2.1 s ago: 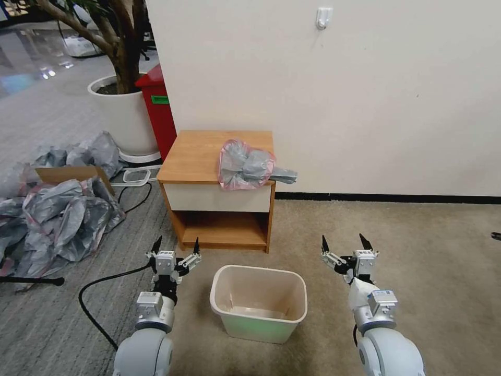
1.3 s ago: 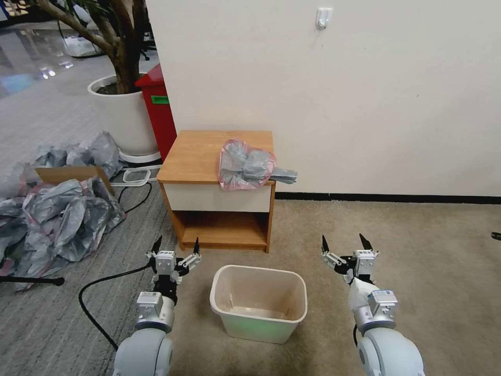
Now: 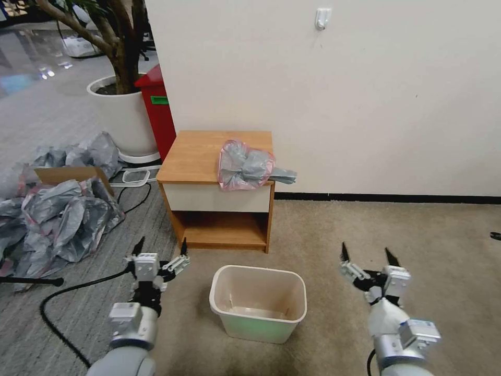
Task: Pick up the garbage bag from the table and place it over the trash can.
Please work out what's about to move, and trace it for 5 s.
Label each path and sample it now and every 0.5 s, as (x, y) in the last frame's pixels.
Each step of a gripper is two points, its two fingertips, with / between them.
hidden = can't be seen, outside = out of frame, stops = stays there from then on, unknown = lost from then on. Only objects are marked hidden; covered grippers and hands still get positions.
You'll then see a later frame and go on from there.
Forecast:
gray garbage bag: (250, 165) (250, 165) (250, 165) (250, 165) (249, 166) (244, 175) (232, 196) (223, 262) (228, 276) (230, 278) (232, 281)
robot's left gripper: (147, 237)/(187, 238) (126, 237)/(173, 236) (126, 253)/(172, 255) (125, 253)/(171, 254) (125, 252)/(172, 253) (124, 250)/(171, 251) (126, 244)/(173, 245) (126, 240)/(172, 242) (125, 236)/(172, 238) (131, 233)/(176, 236) (157, 243)/(198, 248)
robot's right gripper: (387, 249)/(345, 244) (377, 252)/(337, 247) (314, 202)/(301, 183) (291, 193)/(287, 168) (291, 182)/(289, 166) (288, 175)/(288, 173) (274, 190)/(274, 190) (265, 254)/(265, 254) (272, 281)/(271, 279) (283, 290)/(271, 272) (305, 288)/(282, 261)

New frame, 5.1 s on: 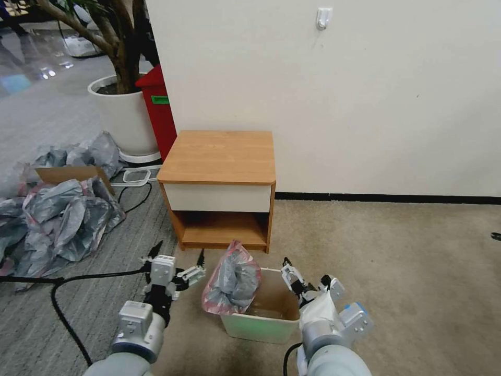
gray garbage bag: (233, 282) (233, 282) (233, 282) (230, 280) (227, 280) (228, 280) (228, 280) (230, 283) (232, 287) (234, 278) (236, 267)
pale green trash can: (258, 303) (258, 303) (258, 303) (258, 303) (258, 303) (258, 303) (258, 303) (259, 304) (260, 305) (262, 295) (264, 283)
robot's left gripper: (164, 242)/(205, 249) (223, 249)/(260, 266) (233, 258)/(266, 273) (207, 264)/(240, 273) (201, 263)/(234, 271) (198, 260)/(231, 268) (204, 265)/(225, 269) (209, 277)/(228, 280) (216, 282)/(225, 284) (219, 278)/(223, 278) (220, 258)/(224, 258)
robot's right gripper: (309, 284)/(286, 259) (322, 279)/(298, 256) (329, 280)/(306, 256) (328, 282)/(305, 259) (330, 285)/(306, 263) (327, 289)/(303, 267) (326, 291)/(302, 270) (331, 292)/(306, 271) (328, 289)/(303, 269) (283, 266)/(253, 282) (268, 242)/(239, 262)

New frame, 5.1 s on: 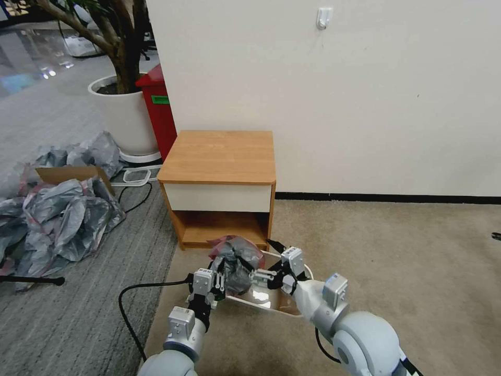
gray garbage bag: (236, 265) (236, 262) (236, 260) (234, 258) (234, 257) (235, 256) (236, 257) (237, 257) (235, 252) (239, 252) (241, 253)
robot's left gripper: (220, 256)/(224, 257) (221, 252)/(224, 252) (220, 251)/(224, 252) (217, 253)/(221, 253) (216, 248)/(220, 249) (219, 247)/(222, 248) (220, 249)/(224, 250) (218, 249)/(222, 250) (218, 244)/(221, 245) (222, 242)/(226, 243) (225, 243)/(229, 245)
robot's right gripper: (267, 241)/(240, 259) (260, 245)/(250, 251) (254, 243)/(254, 243) (260, 230)/(260, 230) (258, 234)/(242, 246) (249, 239)/(249, 239) (256, 222)/(256, 222) (261, 222)/(260, 223) (262, 225)/(246, 242) (267, 227)/(248, 251) (257, 235)/(251, 243)

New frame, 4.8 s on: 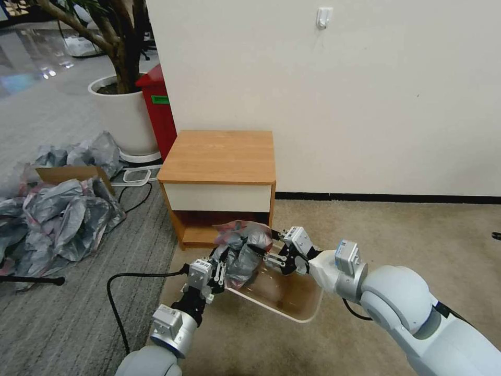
gray garbage bag: (242, 252) (240, 254) (249, 249) (252, 241) (252, 237) (244, 241) (240, 243) (240, 246) (244, 247) (247, 246) (262, 237)
pale green trash can: (272, 278) (272, 280) (273, 284) (264, 279) (253, 265) (248, 255) (248, 252) (251, 253) (255, 255) (256, 257) (265, 266)
robot's left gripper: (226, 242)/(229, 243) (226, 244)/(230, 246) (226, 248)/(230, 250) (215, 246)/(219, 246) (205, 241)/(208, 242) (203, 236)/(207, 236) (201, 235)/(204, 235) (204, 232)/(208, 232) (208, 232)/(212, 232) (210, 234)/(213, 234) (217, 240)/(221, 240)
robot's right gripper: (262, 232)/(250, 247) (253, 240)/(253, 240) (267, 216)/(267, 216) (293, 221)/(293, 221) (302, 231)/(302, 231) (293, 232)/(292, 232) (307, 229)/(284, 236) (297, 211)/(264, 236) (285, 214)/(267, 229) (268, 217)/(267, 218) (281, 193)/(281, 193)

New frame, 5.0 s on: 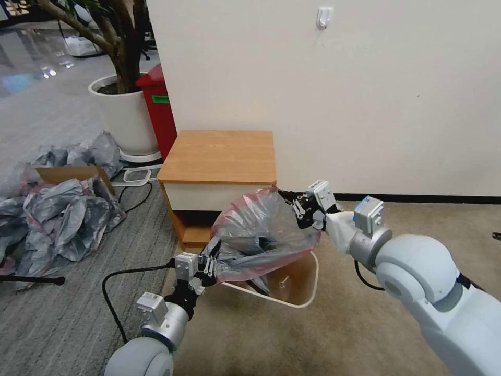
gray garbage bag: (262, 237) (268, 246) (262, 244) (252, 236) (236, 231) (223, 225) (225, 225) (233, 225) stops
pale green trash can: (265, 266) (276, 271) (270, 256) (257, 244) (241, 240) (229, 230) (232, 230) (238, 230) (239, 231) (239, 231) (235, 228)
robot's left gripper: (217, 240)/(221, 240) (224, 237)/(227, 238) (218, 230)/(221, 230) (209, 229)/(212, 228) (198, 231)/(201, 230) (178, 224)/(182, 224) (180, 224)/(184, 223) (188, 223)/(191, 222) (189, 223)/(192, 222) (189, 224)/(192, 224) (183, 225)/(186, 223)
robot's right gripper: (281, 193)/(281, 193) (301, 218)/(300, 218) (309, 235)/(309, 235) (317, 226)/(317, 226) (340, 188)/(324, 193) (274, 234)/(248, 224) (269, 238)/(244, 222) (269, 232)/(246, 214) (263, 224)/(250, 213) (257, 219)/(255, 218) (253, 230)/(253, 230)

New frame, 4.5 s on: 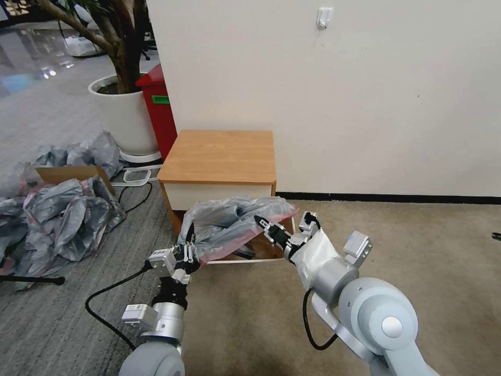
gray garbage bag: (233, 226) (232, 223) (230, 220) (225, 217) (225, 217) (231, 216) (233, 216) (235, 217) (237, 217) stops
pale green trash can: (239, 231) (235, 228) (231, 226) (225, 222) (225, 222) (233, 219) (234, 219) (237, 219) stops
robot's left gripper: (189, 224)/(192, 224) (183, 225)/(186, 223) (184, 225)/(187, 224) (178, 222)/(180, 221) (177, 222)/(179, 220) (183, 218)/(186, 216) (185, 216)/(188, 215) (187, 218)/(190, 217) stops
robot's right gripper: (257, 219)/(255, 218) (253, 230)/(253, 230) (257, 241)/(257, 240) (282, 263)/(268, 257) (316, 199)/(286, 189) (302, 200)/(280, 181) (291, 192)/(281, 180) (286, 185)/(286, 185) (291, 184)/(291, 184) (298, 204)/(298, 204) (293, 206)/(292, 206)

